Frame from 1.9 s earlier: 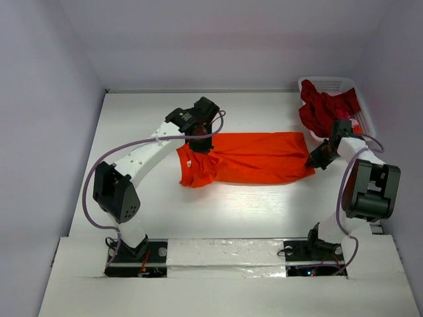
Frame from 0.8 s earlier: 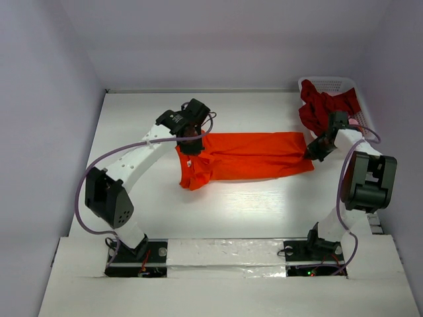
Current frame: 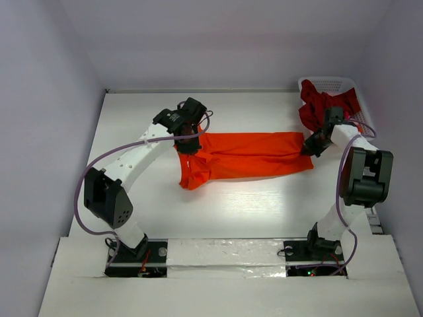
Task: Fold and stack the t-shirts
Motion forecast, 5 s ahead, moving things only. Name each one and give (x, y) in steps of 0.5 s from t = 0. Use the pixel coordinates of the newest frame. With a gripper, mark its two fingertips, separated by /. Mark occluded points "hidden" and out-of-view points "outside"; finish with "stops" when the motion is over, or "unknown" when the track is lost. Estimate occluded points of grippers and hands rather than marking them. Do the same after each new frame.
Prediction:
robot's left gripper: (192, 153)/(193, 153) (192, 153)/(193, 153) (191, 153)/(193, 153) (194, 150)/(195, 150) (191, 145)/(192, 145) (192, 140)/(194, 140) (191, 142)/(192, 142) stops

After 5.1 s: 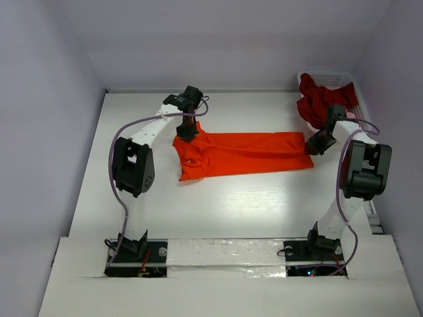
robot's left gripper: (188, 142)/(189, 141) (186, 141)/(191, 141) (183, 135)/(192, 133) (182, 155)/(191, 153) (187, 154)/(194, 151) (182, 156)/(189, 154) (184, 159)/(190, 157) (185, 159)/(191, 157) (185, 158)/(191, 155) (186, 157)/(192, 154) (189, 158)/(190, 157)
robot's right gripper: (305, 151)/(307, 153) (299, 144)/(312, 156) (300, 143)/(312, 155) stops

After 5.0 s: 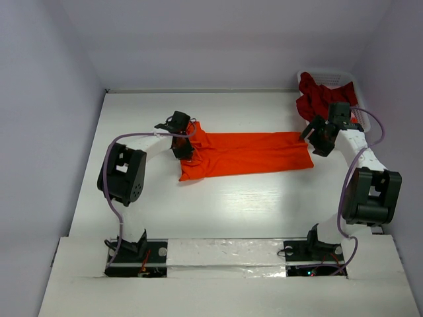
orange t-shirt: (238, 153) (238, 153) (238, 153) (237, 152) (236, 152) (236, 152) (236, 152) (237, 152) (239, 153) (234, 158) (227, 164)
robot's left gripper: (189, 158)/(190, 157) (186, 142)/(187, 142) (174, 144)/(175, 143) (172, 142)/(173, 141) (163, 139)/(179, 131) (185, 140)/(186, 139) (199, 153)/(200, 153) (202, 156)/(203, 155) (201, 155)/(202, 154) (193, 146)/(194, 145) (196, 144)/(197, 144)
robot's right gripper: (300, 140)/(313, 151) (299, 140)/(313, 151) (299, 140)/(313, 151) (299, 140)/(312, 151) (297, 137)/(310, 148) (273, 136)/(273, 136) (269, 146)/(269, 146) (265, 153)/(265, 153) (263, 159)/(263, 159) (260, 180)/(260, 180) (241, 196)/(241, 196)

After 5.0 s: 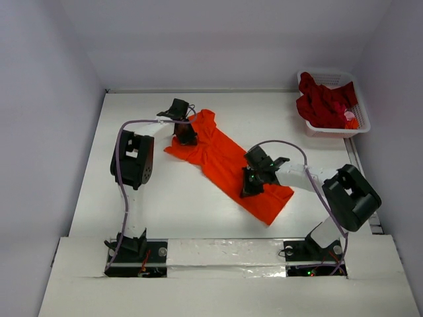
orange t-shirt: (227, 164) (221, 175) (218, 177) (223, 172) stops
robot's left gripper: (196, 144)/(197, 144) (201, 139)/(202, 139) (207, 134)/(208, 134) (218, 128)/(219, 128) (225, 130)/(228, 128) (205, 125)/(218, 116) (194, 102)/(211, 94) (188, 168)/(205, 161) (185, 213)/(201, 204) (190, 224)/(206, 216) (198, 243)/(214, 236)
robot's right gripper: (241, 196)/(241, 196) (216, 215)/(216, 215) (203, 225)/(203, 225) (200, 226)/(200, 226) (200, 226)/(200, 226) (199, 225)/(201, 225) (200, 177)/(223, 173) (238, 168)/(258, 172) (244, 185)/(261, 190) (247, 205)/(261, 211) (251, 219)/(263, 225)

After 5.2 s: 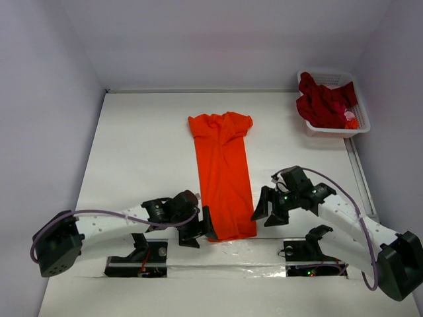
robot's left gripper: (200, 245)/(217, 238) (206, 230)/(218, 220) (202, 232)/(215, 222) (204, 233)/(217, 223) (205, 236)/(218, 227) (205, 237)/(218, 228) (205, 237)/(218, 228) (204, 237)/(217, 228) (205, 237)/(216, 229) (206, 237)/(216, 230) (208, 238)/(214, 235)
robot's right gripper: (251, 219)/(263, 225) (249, 218)/(260, 223) (247, 215)/(259, 221) (249, 221)/(260, 226) (247, 224)/(257, 229) (251, 227)/(259, 231) (252, 231)/(259, 235) (250, 231)/(255, 234) (252, 232)/(254, 233) stops

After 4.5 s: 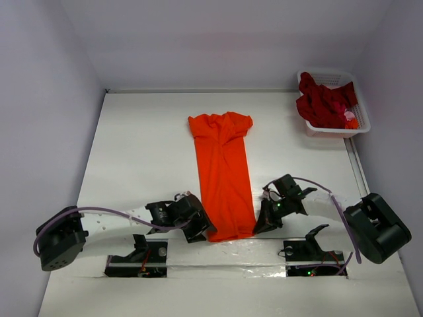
orange t-shirt: (223, 172) (223, 172) (223, 172) (223, 172) (223, 172) (223, 171) (223, 168) (223, 165) (223, 163) (223, 161) (222, 159)
robot's left gripper: (206, 237)/(216, 230) (208, 238)/(214, 234) (207, 238)/(213, 235) (209, 239)/(213, 237) (209, 240)/(210, 239) (212, 236)/(213, 236) (213, 229)/(215, 228) (207, 212)/(208, 211) (208, 203)/(209, 202) (205, 194)/(206, 193) (203, 185)/(205, 184)
robot's right gripper: (253, 232)/(253, 232) (253, 232)/(253, 232) (252, 231)/(252, 231) (251, 231)/(251, 231) (251, 230)/(251, 230) (255, 225)/(255, 225) (255, 218)/(255, 218) (253, 210)/(253, 210) (249, 204)/(249, 204) (245, 196)/(245, 196) (245, 183)/(245, 183)

